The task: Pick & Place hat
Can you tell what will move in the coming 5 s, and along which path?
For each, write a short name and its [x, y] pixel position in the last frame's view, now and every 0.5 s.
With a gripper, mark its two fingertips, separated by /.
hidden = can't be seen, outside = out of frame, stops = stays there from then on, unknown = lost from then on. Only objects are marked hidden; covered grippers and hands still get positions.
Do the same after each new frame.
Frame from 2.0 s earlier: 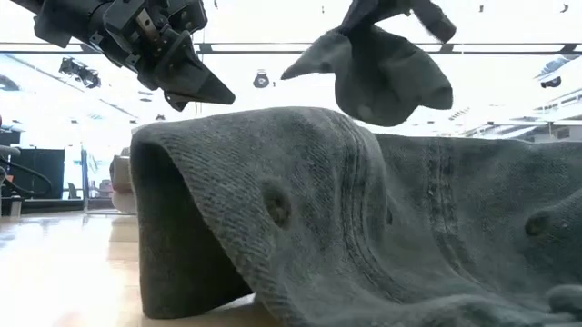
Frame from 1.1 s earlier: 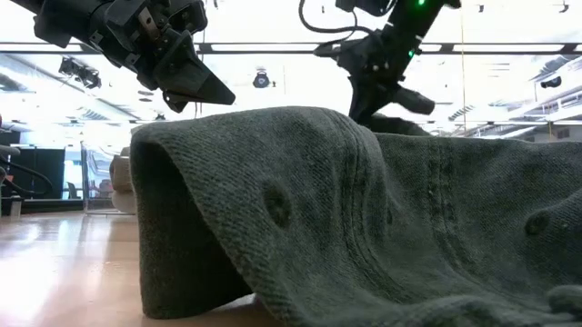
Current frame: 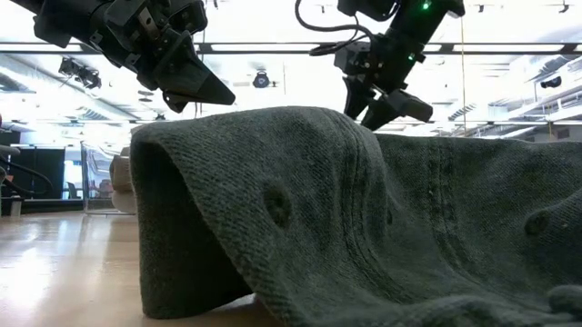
robot's right gripper: [356, 139]/[344, 126] [349, 144]/[338, 136] [357, 160]/[347, 152] [384, 167]/[383, 166] [381, 165]/[375, 162] [383, 141]/[367, 128] [394, 64]/[374, 61] outside/[400, 20] outside/[354, 31] [406, 87]/[364, 114] [429, 158]/[385, 166]

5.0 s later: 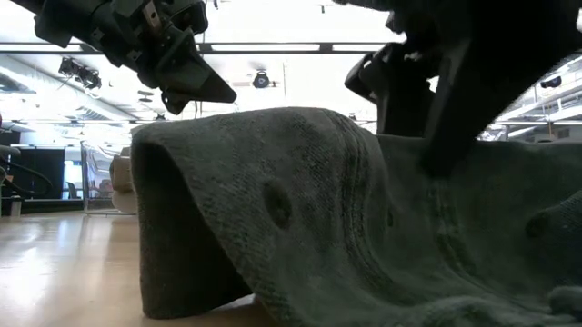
dark green cap: hidden [409, 187] [409, 187] [409, 187] [411, 191] [426, 193] [426, 193] [426, 193] [388, 193] [375, 193] [369, 193]
dark green cap: [373, 223] [412, 76] [424, 61] [414, 145] [415, 160] [423, 165] [424, 166] [425, 166] [386, 164] [373, 166] [366, 169]
clear plastic bin: [416, 174] [416, 174] [416, 174] [416, 174] [414, 174] [427, 175] [428, 175] [428, 175] [387, 175] [373, 175] [367, 176]
robot's left gripper: [235, 96]/[235, 95] [234, 97]/[234, 96] [234, 98]/[234, 97] [233, 99]/[233, 98] [234, 98]/[234, 97] [234, 98]/[234, 97] [234, 98]/[234, 97] [234, 99]/[233, 98] [233, 99]/[233, 98] [233, 100]/[233, 99] [241, 80]/[241, 79]
robot's right gripper: [429, 158]/[385, 166] [395, 89]/[389, 90] [393, 13]/[392, 13] [393, 113]/[393, 113] [379, 125]/[379, 125] [385, 153]/[384, 152] [408, 126]/[401, 122] [473, 143]/[468, 141] [428, 144]/[428, 144] [407, 182]/[407, 181] [413, 165]/[412, 165]

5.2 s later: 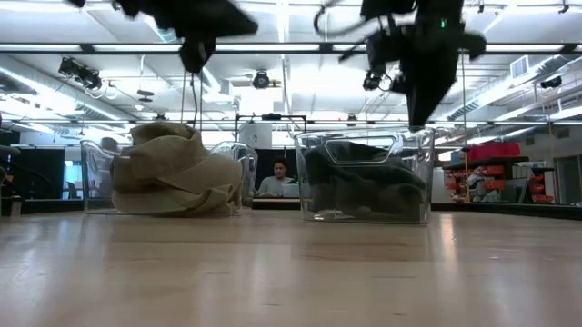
dark green cap: hidden hidden hidden hidden [4, 204] [18, 197] [66, 154] [138, 86] [228, 59] [342, 93] [379, 122]
robot's left gripper: [254, 33]/[254, 31] [129, 21]/[129, 18] outside outside outside outside outside [25, 97]/[25, 96] [256, 29]/[256, 29] [356, 62]/[356, 62] [378, 104]/[378, 104]
robot's right gripper: [416, 135]/[415, 135] [387, 25]/[386, 26] outside outside outside outside outside outside outside/[385, 9] [441, 13]/[432, 23] [440, 17]/[432, 27]

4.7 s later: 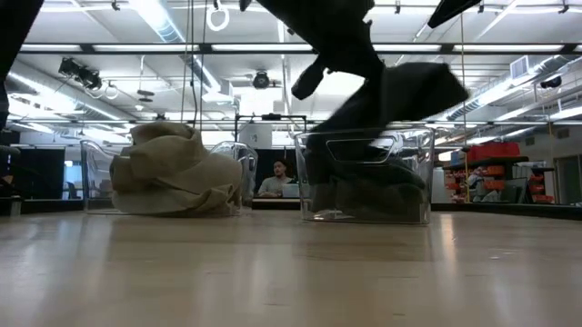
dark green cap: [366, 193] [366, 193] [364, 194] [364, 194] [364, 194] [395, 194] [395, 194] [382, 195] [369, 195] [361, 195] [350, 195]
dark green cap: [363, 170] [363, 173] [361, 175] [361, 175] [361, 175] [392, 176] [392, 176] [379, 177] [366, 178] [358, 178] [347, 178]
dark green cap: [388, 107] [373, 133] [362, 144] [362, 144] [362, 144] [389, 144] [389, 144] [375, 148] [360, 152] [354, 157] [341, 156]
clear plastic bin: [365, 176] [365, 176] [362, 176] [362, 176] [362, 176] [397, 176] [397, 176] [382, 177] [367, 177] [358, 177] [346, 176]
robot's left gripper: [384, 72]/[384, 72] [370, 114]/[370, 114] [358, 129]/[356, 133] [332, 81]/[333, 92] [278, 140]/[278, 140] [302, 142]/[302, 142] [313, 139]/[313, 139] [345, 124]/[345, 124] [348, 142]/[348, 142] [350, 180]/[350, 180] [334, 76]/[334, 76]
robot's right gripper: [440, 16]/[431, 25] [439, 16]/[432, 27] [421, 34]/[416, 43] [415, 92]/[418, 90] [421, 97]/[422, 97] [418, 122]/[418, 122] [450, 104]/[451, 104] [433, 137]/[433, 137] [408, 134]/[408, 134] [383, 122]/[383, 122] [386, 101]/[386, 101]

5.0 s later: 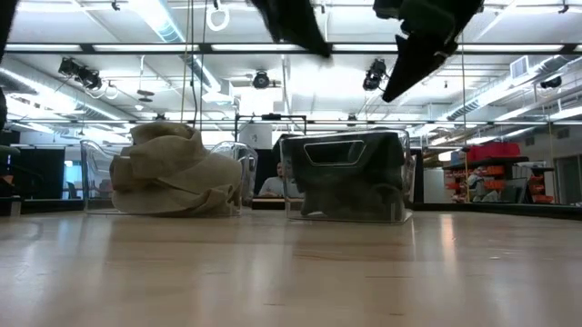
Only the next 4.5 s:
dark green cap: [350, 195] [350, 195] [362, 197] [370, 196] stops
dark green cap: [347, 178] [347, 178] [360, 181] [368, 180] stops
dark green cap: [341, 156] [341, 158] [353, 163] [360, 161] stops
clear plastic bin: [346, 176] [346, 176] [360, 177] [369, 177] stops
robot's left gripper: [334, 76]/[334, 76] outside [293, 19]/[293, 19] [282, 25]/[282, 25] outside [171, 45]/[171, 45] [146, 50]/[146, 50] [148, 65]/[147, 65] [147, 74]/[147, 74] [147, 73]/[147, 73]
robot's right gripper: [386, 101]/[386, 101] [353, 141]/[353, 141] [369, 193]/[369, 193] [373, 119]/[373, 119] [412, 7]/[412, 7] [454, 17]/[454, 17] [474, 29]/[474, 29] [468, 50]/[468, 50] [467, 65]/[466, 66] [467, 65]/[466, 66]

